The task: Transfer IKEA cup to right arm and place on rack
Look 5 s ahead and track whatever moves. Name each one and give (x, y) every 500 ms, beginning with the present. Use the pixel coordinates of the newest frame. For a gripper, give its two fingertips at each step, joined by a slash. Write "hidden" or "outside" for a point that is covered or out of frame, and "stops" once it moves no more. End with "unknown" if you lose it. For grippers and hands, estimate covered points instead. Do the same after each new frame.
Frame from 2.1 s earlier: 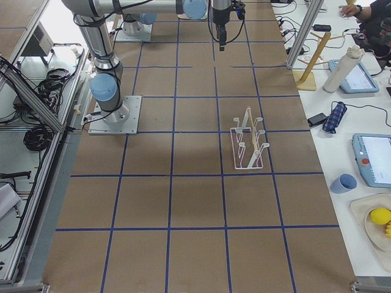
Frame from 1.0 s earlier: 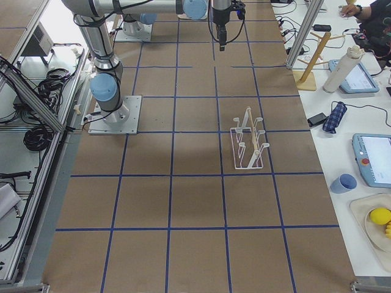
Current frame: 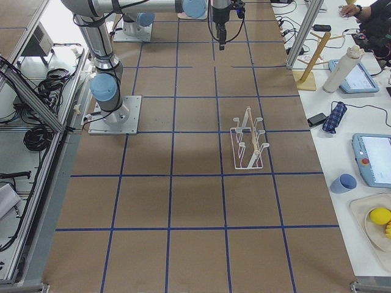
robot's left gripper: outside outside outside (217, 4)/(217, 4) (215, 7)/(215, 6) (211, 6)/(212, 5) (210, 4)/(210, 4) stops
robot's right gripper: (219, 39)/(222, 50) (217, 36)/(219, 48) (221, 30)/(222, 44) (224, 27)/(222, 45) (212, 19)/(207, 37) (212, 0)/(204, 19) outside/(214, 16) outside/(211, 16) outside/(210, 15) outside/(208, 11) outside/(208, 9)

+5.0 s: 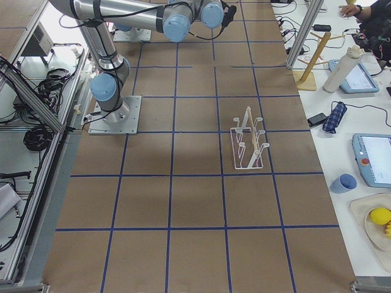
light blue cup: hidden hidden hidden hidden (213, 24) (214, 38) (218, 62) (224, 84) (229, 98) (233, 105) (237, 112)
robot's left gripper: (208, 5)/(208, 4) (209, 6)/(209, 5) (208, 9)/(210, 1) (211, 10)/outside (210, 14)/outside (207, 24)/(212, 15) (204, 23)/(208, 23) (206, 8)/(209, 13) outside outside outside
robot's right gripper: outside/(208, 9) outside/(209, 6) outside/(210, 6) outside/(212, 6) (220, 6)/(214, 19) (221, 32)/(216, 44) (222, 54)/(219, 66) (227, 76)/(228, 85) (232, 96)/(234, 106) (237, 101)/(239, 111) (242, 103)/(244, 113)

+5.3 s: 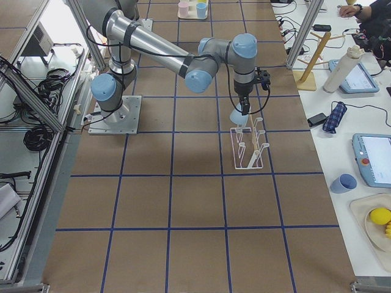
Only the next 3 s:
light blue cup: (239, 115) (236, 120) (233, 125) stops
robot's right gripper: (242, 105)/(244, 115) (241, 107)/(243, 118) (242, 95)/(245, 110) (229, 58)/(234, 71) (208, 30)/(211, 42) (202, 29)/(204, 41) (203, 32)/(205, 45)

